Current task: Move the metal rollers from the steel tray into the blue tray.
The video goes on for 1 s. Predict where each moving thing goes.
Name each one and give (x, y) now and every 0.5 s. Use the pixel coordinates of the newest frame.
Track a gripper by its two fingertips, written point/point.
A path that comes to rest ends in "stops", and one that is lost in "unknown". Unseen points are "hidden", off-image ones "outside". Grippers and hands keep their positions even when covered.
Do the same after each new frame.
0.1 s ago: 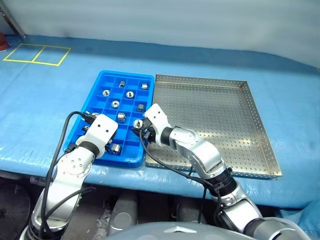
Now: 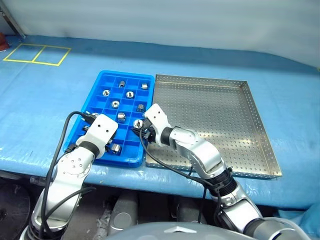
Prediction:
left gripper: (97, 124)/(114, 130) (120, 109)/(139, 114) (135, 100)/(155, 103)
right gripper: (131, 128)/(143, 116) (149, 117)/(164, 105) (173, 113)/(189, 103)

